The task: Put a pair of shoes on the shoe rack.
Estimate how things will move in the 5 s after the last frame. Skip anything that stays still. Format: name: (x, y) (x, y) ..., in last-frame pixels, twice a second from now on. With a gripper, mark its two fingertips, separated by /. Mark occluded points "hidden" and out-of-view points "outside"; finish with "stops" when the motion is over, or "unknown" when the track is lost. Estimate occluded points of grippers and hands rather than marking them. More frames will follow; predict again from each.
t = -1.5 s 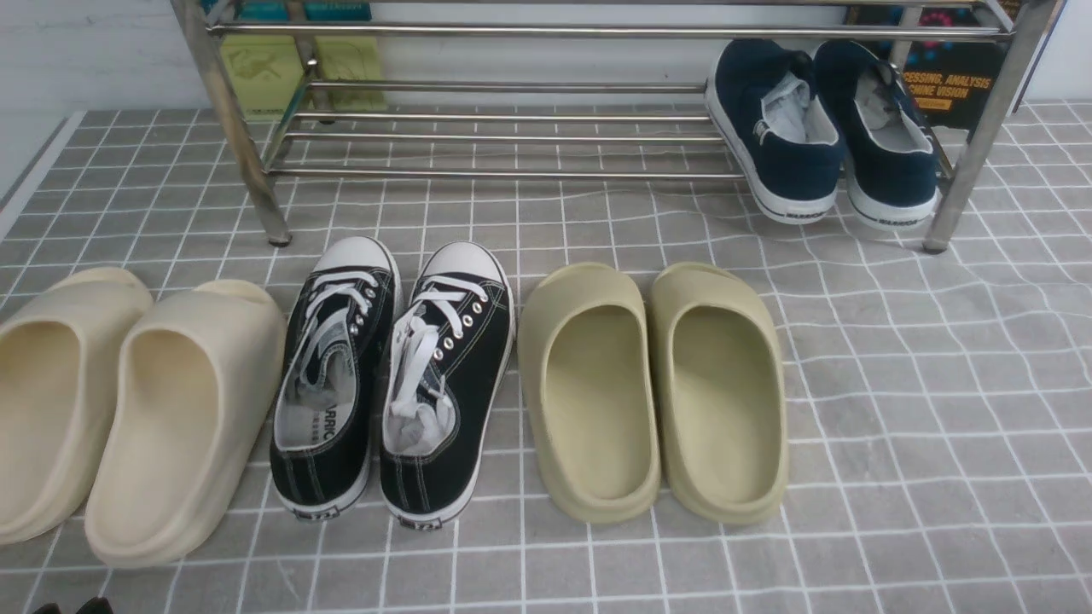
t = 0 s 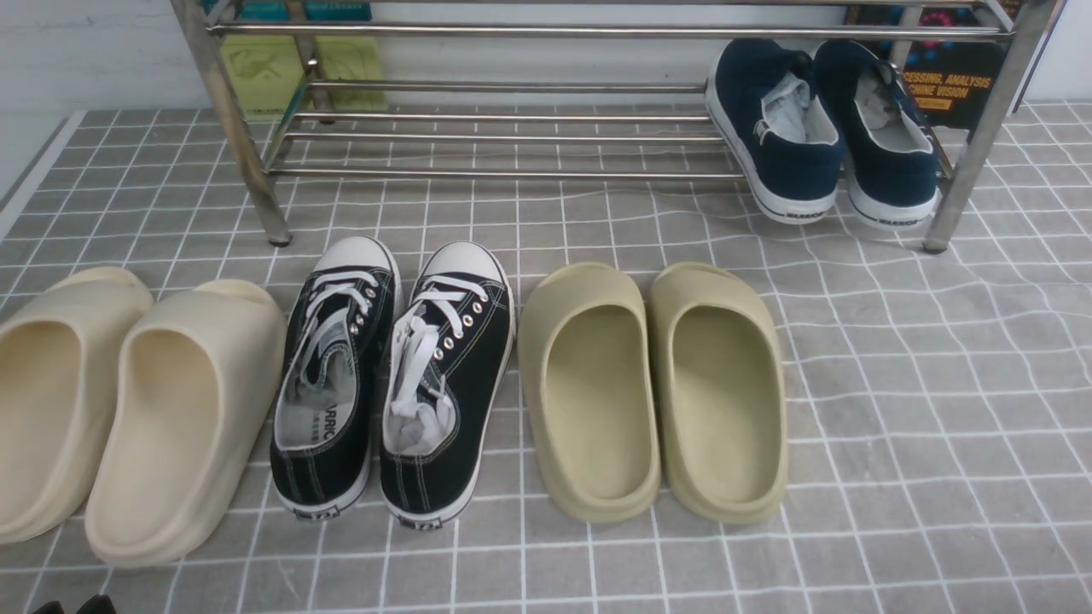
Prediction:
black canvas sneaker: (333, 379) (333, 379) (333, 379) (333, 379) (333, 379) (333, 379) (324, 267) (328, 182) (341, 217) (358, 255) (368, 226)
robot's left gripper: outside (46, 584)/(91, 577) outside outside (238, 376)/(241, 374) (276, 451)/(314, 434) (291, 410)/(291, 410) (309, 260)/(309, 259) (327, 285)/(327, 285) (322, 313)/(322, 313) (334, 243)/(334, 243)

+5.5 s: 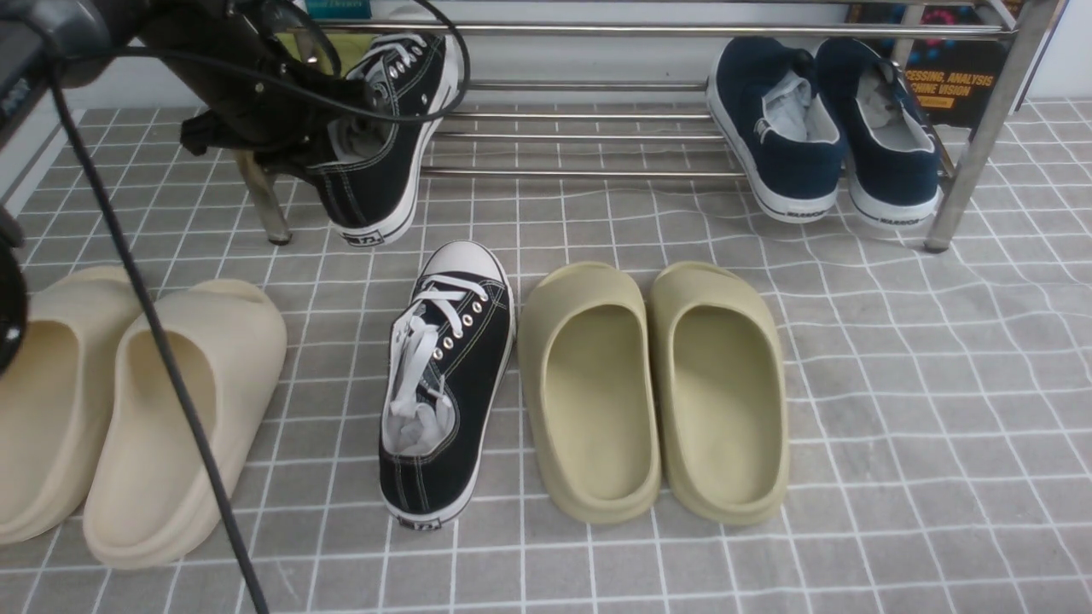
black canvas sneaker: (445, 385) (445, 385) (445, 385) (445, 385) (461, 341) (487, 268) (513, 194) (535, 144) (521, 131) stops
robot's left gripper: (356, 168)/(356, 168) (370, 144)/(370, 144) (362, 140)/(399, 125) (383, 293)/(430, 284) (425, 400)/(449, 396) (430, 287)/(431, 287) (505, 182)/(506, 182) (535, 120)/(536, 120) (507, 126)/(517, 123) (473, 88)/(505, 81) (399, 153)/(399, 153)

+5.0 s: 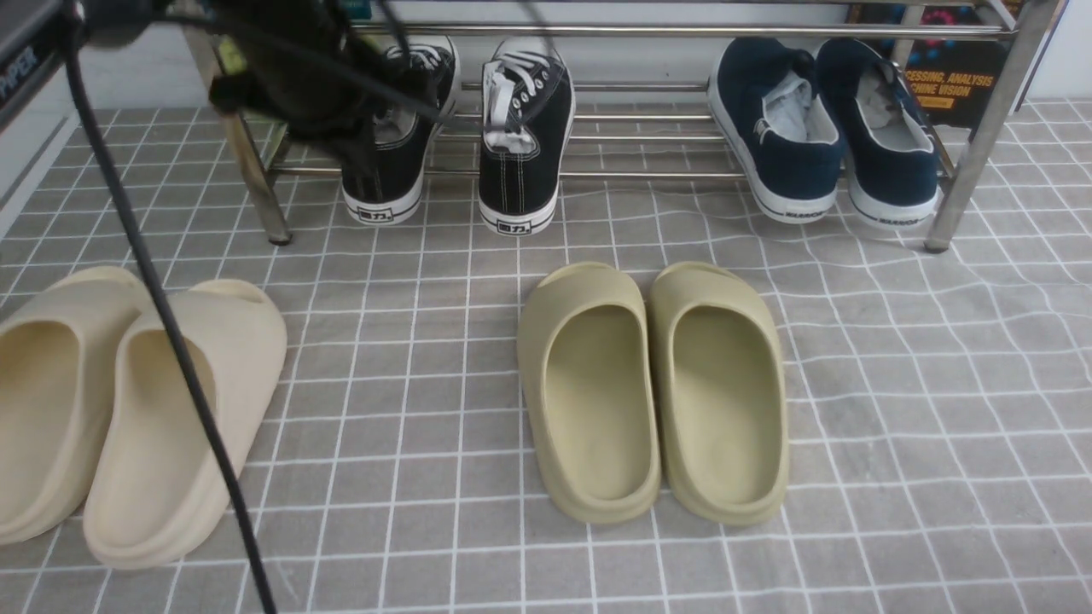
robot's left gripper: (399, 153)/(399, 153) (414, 154)/(414, 153) (463, 185)/(463, 185) (547, 190)/(547, 190) (534, 144)/(535, 144) (307, 51)/(307, 51) (217, 416)/(217, 416) (179, 508)/(179, 508) (77, 571)/(77, 571) outside outside

